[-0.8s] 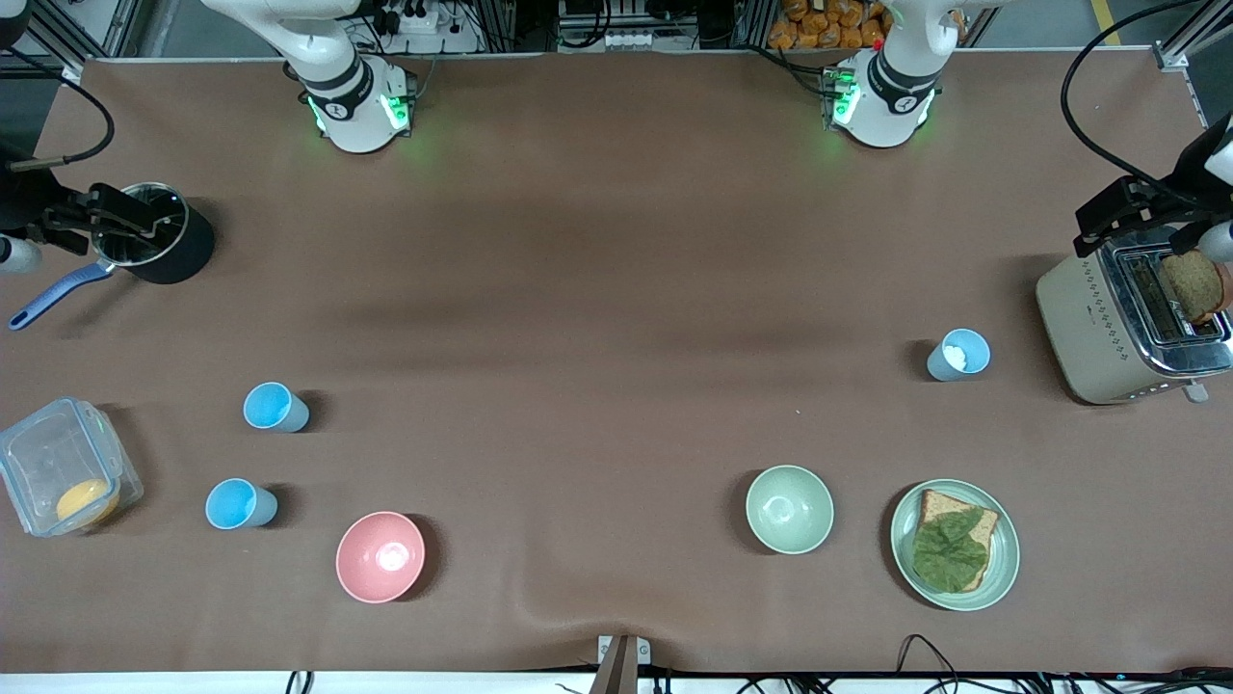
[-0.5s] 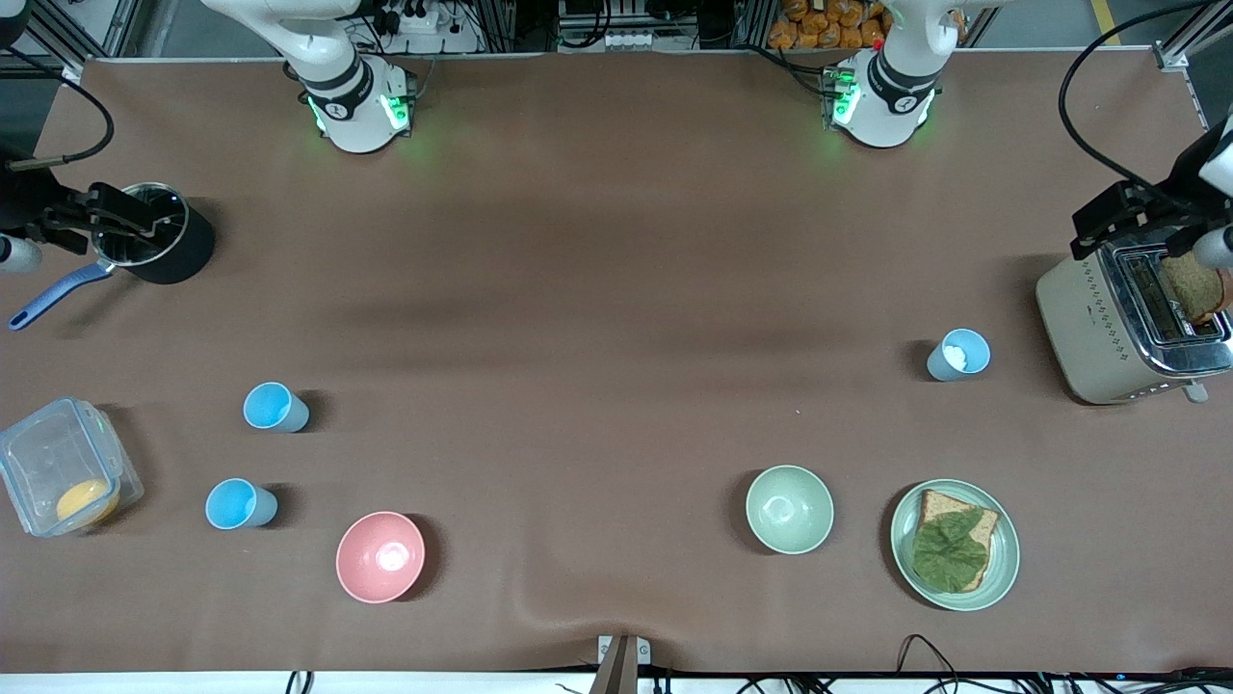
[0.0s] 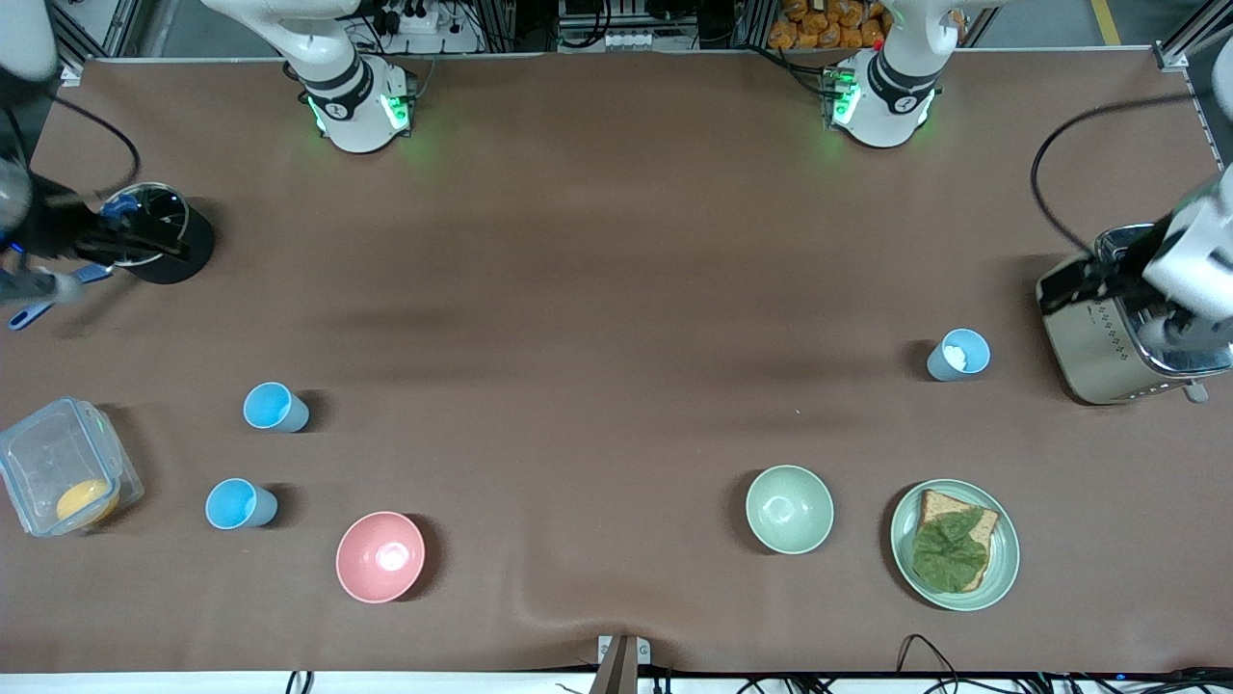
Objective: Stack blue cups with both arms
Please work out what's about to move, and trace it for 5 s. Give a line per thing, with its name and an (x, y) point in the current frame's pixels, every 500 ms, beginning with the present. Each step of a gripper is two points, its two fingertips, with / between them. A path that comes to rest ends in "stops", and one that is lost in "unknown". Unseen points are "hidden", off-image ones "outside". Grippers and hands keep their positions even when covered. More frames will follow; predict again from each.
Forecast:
bright blue cup: (275, 407) (275, 407) (275, 407) (275, 407) (275, 407) (278, 404) (279, 403) (279, 400) (297, 376) (350, 338) (456, 290)
pale blue cup: (958, 355) (958, 355) (958, 355) (958, 355) (958, 355) (939, 376) (822, 381) (692, 358) (623, 337) (591, 324) (591, 324)
robot's left gripper: (1046, 311)/(1124, 308) (1008, 358)/(1072, 353) (984, 345)/(1040, 343) (962, 341)/(1013, 338) (959, 344)/(989, 343) (970, 372)/(972, 372) (850, 387)/(852, 386) (705, 354)/(706, 354) (615, 320)/(616, 319) (601, 325)/(625, 318) (662, 339)/(719, 315)
robot's right gripper: (120, 260)/(187, 255) (166, 297)/(222, 298) (212, 358)/(262, 360) (219, 388)/(269, 390) (227, 400)/(276, 402) (251, 403)/(268, 404) (259, 404)/(261, 404) (259, 403)/(261, 403) (263, 384)/(265, 383) (332, 336)/(335, 336) (434, 292)/(436, 292)

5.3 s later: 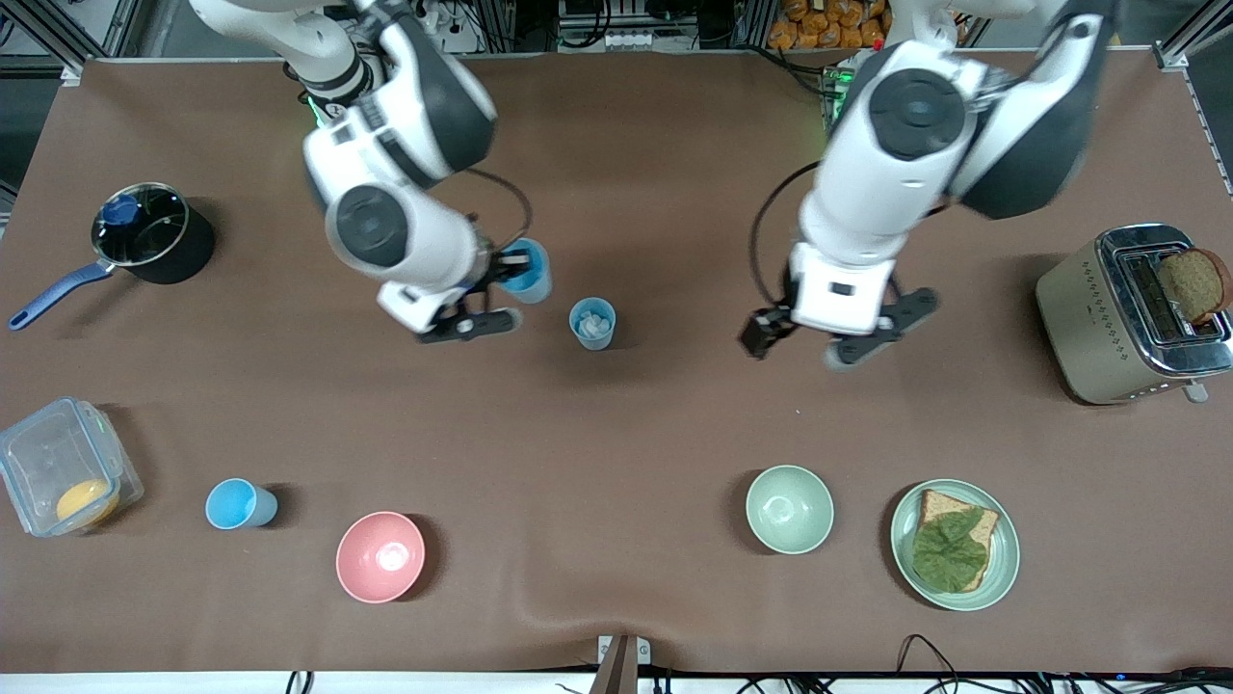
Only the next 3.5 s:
bright blue cup: (524, 270) (583, 275) (595, 290) (595, 304) stops
robot's left gripper: (762, 352)/(818, 317) (927, 339)/(996, 314) (1014, 306)/(1096, 293) (1061, 288)/(1148, 276) (1068, 281)/(1154, 270) (1043, 270)/(1125, 261) (1042, 265)/(1124, 257) (1038, 261)/(1121, 253)
robot's right gripper: (503, 275)/(505, 275) (560, 279)/(562, 279) (572, 286)/(574, 286) (567, 306)/(569, 306) (567, 306)/(572, 306) (542, 308)/(579, 309) (402, 351)/(459, 345) (238, 362)/(299, 351)

